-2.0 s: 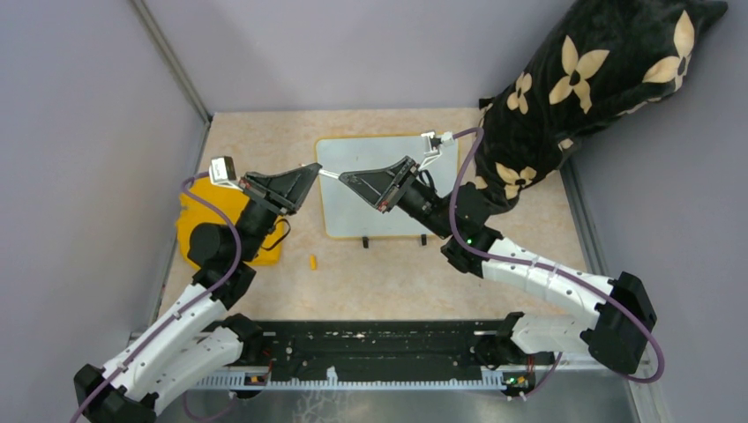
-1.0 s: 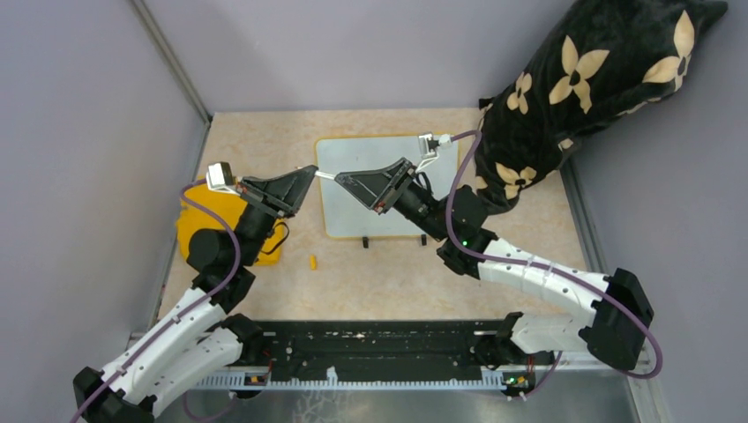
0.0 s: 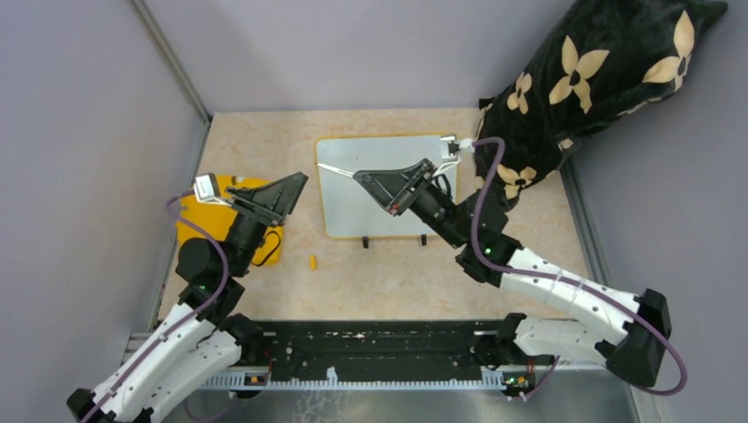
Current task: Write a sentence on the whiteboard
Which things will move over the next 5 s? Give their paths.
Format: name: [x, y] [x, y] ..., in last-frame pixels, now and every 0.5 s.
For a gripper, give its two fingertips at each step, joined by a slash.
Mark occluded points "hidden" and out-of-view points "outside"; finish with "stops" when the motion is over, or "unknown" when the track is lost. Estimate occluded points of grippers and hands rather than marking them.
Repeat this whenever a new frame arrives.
white marker: [346, 173] [408, 187] [410, 205] [406, 207] [408, 210] [417, 211] [423, 213] stops
robot's left gripper: [304, 175]/[301, 172] [287, 188]/[316, 193] [301, 200]/[330, 213] [317, 205]/[342, 219] [337, 223]/[358, 229] [350, 241]/[368, 244] [355, 246]/[368, 248] [364, 242]/[374, 243] [370, 243]/[375, 244] [364, 239]/[383, 241] [320, 211]/[349, 214]
robot's right gripper: [356, 172]/[357, 172] [414, 187]/[417, 187] [415, 205]/[418, 205] [410, 208]/[413, 208] [411, 212]/[414, 211] [424, 211]/[426, 210] [430, 215]/[432, 214] stops

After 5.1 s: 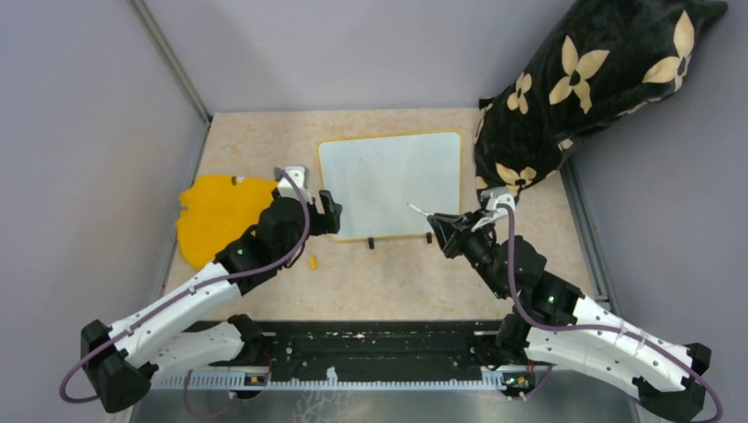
white marker: [423, 213] [408, 215] [405, 216] [404, 215] [401, 212] [399, 211] [398, 210] [397, 210] [395, 210] [398, 211] [402, 210]
robot's left gripper: [309, 204]/[339, 205] [287, 189]/[310, 183] [292, 172]/[316, 166] [308, 179]/[320, 179] [315, 183]/[317, 185] [325, 201]/[328, 206] [334, 213]/[336, 217] [330, 211]/[332, 213] [330, 205]/[331, 208] [326, 187]/[329, 200] [293, 166]/[309, 171]
robot's right gripper: [430, 214]/[432, 214] [414, 216]/[416, 215] [410, 218]/[413, 217] [411, 216]/[413, 215] [407, 212]/[410, 211] stops

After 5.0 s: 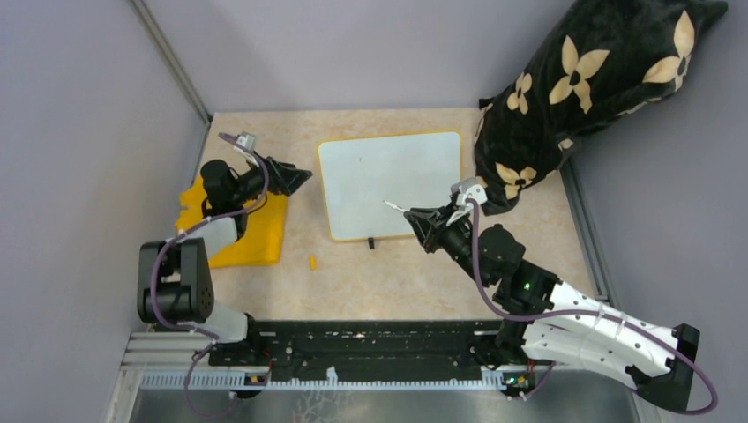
robot's left gripper: [295, 166]/[311, 172] [257, 181]/[282, 164] [257, 159]/[288, 150] [269, 154]/[298, 150] [289, 173]/[311, 179] [314, 191]/[321, 200] [321, 197]/[324, 207] [332, 208]/[332, 213] [334, 210]/[335, 213] stops

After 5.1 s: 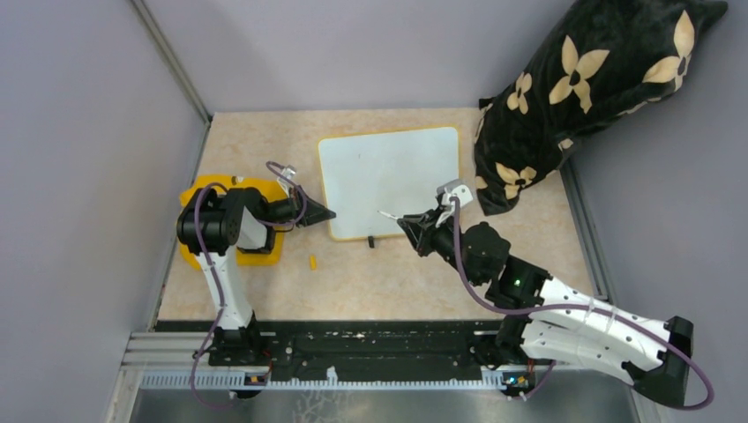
white marker: [394, 217] [378, 201] [369, 189] [366, 188] [368, 186] [370, 185] [367, 189] [365, 183] [362, 180] stops
robot's right gripper: [400, 218]/[402, 216] [378, 194]/[381, 193] [367, 186]/[370, 185] [365, 185]/[368, 184] [368, 185]/[371, 184] [369, 178]/[372, 177] [369, 179]/[371, 179] [362, 168]/[364, 167] stops

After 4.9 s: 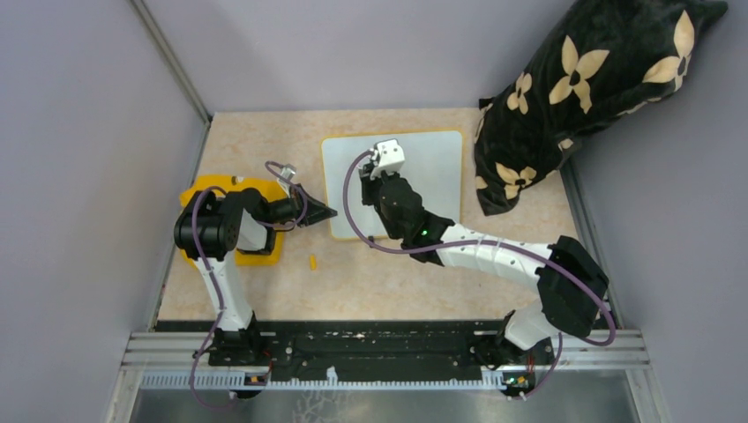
white marker: [365, 176] [363, 175] [361, 175] [358, 178] [360, 181] [362, 185] [365, 188] [360, 186] [375, 181] [383, 184] [382, 182]
robot's right gripper: [362, 169]/[365, 168] [362, 170]/[364, 169] [360, 170]/[363, 170] [358, 176]/[360, 175] [364, 176]/[366, 175] [370, 180]/[373, 179] [364, 185]/[367, 185] [354, 185]/[357, 184] [375, 174]/[378, 173] [385, 182]/[388, 181] [384, 180]/[387, 179]

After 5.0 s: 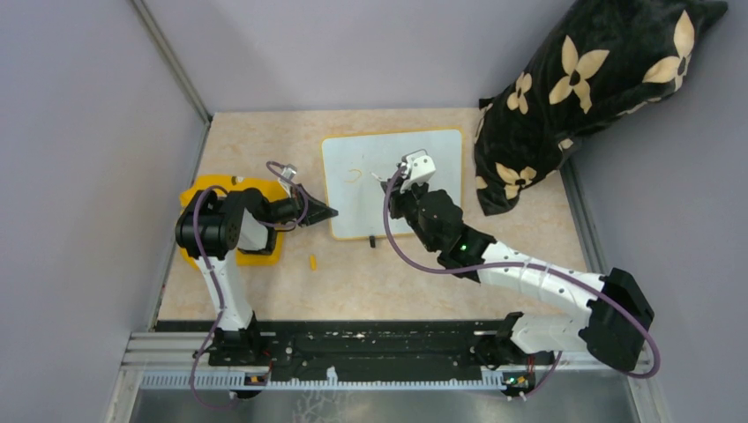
robot's right gripper: [384, 180]/[387, 179] [377, 183]/[380, 182] [372, 182]/[374, 181] [372, 181]/[374, 180] [366, 179]/[369, 178] [372, 180]/[375, 179] [372, 181]/[375, 180] [374, 185]/[377, 185] [374, 184]/[376, 184] [374, 180]/[377, 180] [377, 177]/[379, 176]

